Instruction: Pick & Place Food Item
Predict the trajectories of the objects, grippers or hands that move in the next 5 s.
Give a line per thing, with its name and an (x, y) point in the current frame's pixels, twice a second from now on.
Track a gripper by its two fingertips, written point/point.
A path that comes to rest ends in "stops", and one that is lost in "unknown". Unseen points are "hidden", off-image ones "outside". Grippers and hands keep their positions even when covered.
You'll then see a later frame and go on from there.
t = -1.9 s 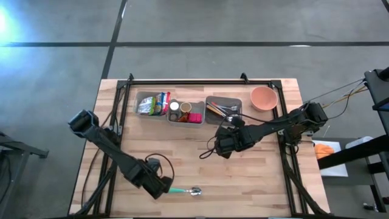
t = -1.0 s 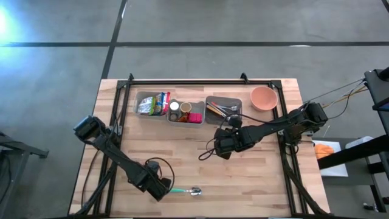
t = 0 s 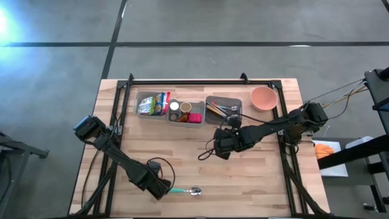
small spice jar: hidden hidden hidden (174, 158) (175, 159) (177, 158) (179, 155) stops
robot's left gripper: (150, 183)/(156, 186) (157, 180)/(162, 184) (165, 168)/(168, 174) (174, 159)/(175, 166) (177, 157)/(176, 164) (179, 156)/(178, 163) (183, 154)/(182, 161) (185, 154)/(184, 162) stops
robot's right gripper: (221, 136)/(221, 135) (211, 138)/(212, 136) (197, 152)/(197, 150) (196, 152)/(196, 150) (193, 158)/(192, 151) (186, 163)/(185, 147) (184, 163)/(184, 147) (183, 162)/(182, 146) (183, 160)/(182, 149) stops

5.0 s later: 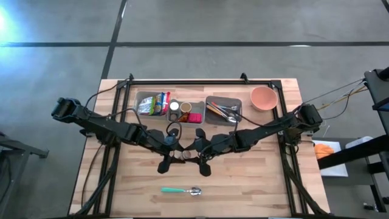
small spice jar: (182, 155) (183, 155) (183, 155) (183, 153) (185, 145) (192, 122) hidden hidden hidden hidden hidden
robot's left gripper: (187, 154)/(185, 163) (187, 154)/(185, 163) (186, 153)/(185, 162) (186, 150)/(185, 164) (181, 147)/(180, 161) (173, 132)/(175, 147) (169, 130)/(172, 145) stops
robot's right gripper: (183, 158)/(183, 151) (183, 158)/(183, 151) (183, 159)/(183, 151) (184, 160)/(183, 152) (184, 156)/(183, 148) (186, 132)/(187, 125) (195, 101)/(198, 95) (194, 105)/(197, 100) (195, 108)/(197, 103) (194, 112)/(195, 107) (194, 112)/(196, 107)

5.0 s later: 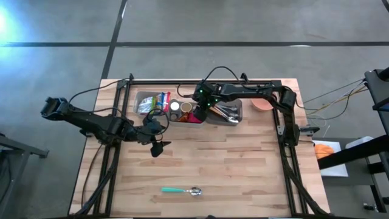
robot's right gripper: (194, 112)/(196, 107) (196, 113)/(198, 108) (194, 113)/(197, 106) (194, 113)/(197, 106) (194, 113)/(197, 106) (195, 111)/(198, 104) (199, 117)/(200, 108) (198, 151)/(196, 140) (190, 180)/(189, 168) (187, 196)/(186, 188) (186, 200)/(185, 192)

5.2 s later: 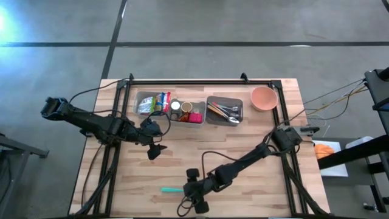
spoon with teal handle: (182, 191) (182, 191) (182, 191) (182, 191) (181, 191) (185, 183) (197, 157) (217, 118) (224, 106) (224, 111) (222, 109)
robot's right gripper: (186, 201)/(184, 191) (186, 196)/(183, 184) (185, 194)/(184, 186) (186, 195)/(185, 187) (186, 190)/(186, 189) (187, 185)/(187, 185) (200, 161)/(200, 160) (224, 122)/(224, 122) (228, 111)/(229, 111) (226, 114)/(226, 114) (224, 115)/(224, 114)

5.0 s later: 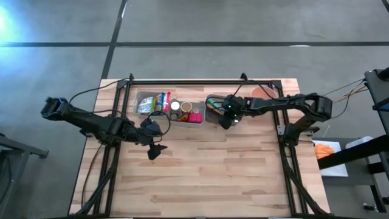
robot's left gripper: (163, 134)/(167, 147) (163, 134)/(167, 147) (163, 134)/(167, 147) (163, 134)/(167, 147) (163, 134)/(167, 147) (163, 134)/(167, 147) (163, 134)/(167, 147) (164, 133)/(168, 146) (166, 117)/(169, 131) (151, 116)/(152, 130) (151, 119)/(153, 132)
robot's right gripper: (224, 115)/(224, 114) (225, 114)/(225, 114) (224, 117)/(225, 116) (222, 120)/(226, 114) (222, 120)/(227, 113) (223, 119)/(229, 111) (223, 117)/(229, 109) (230, 126)/(233, 118) (231, 142)/(227, 131) (243, 136)/(240, 125) (248, 136)/(244, 125)

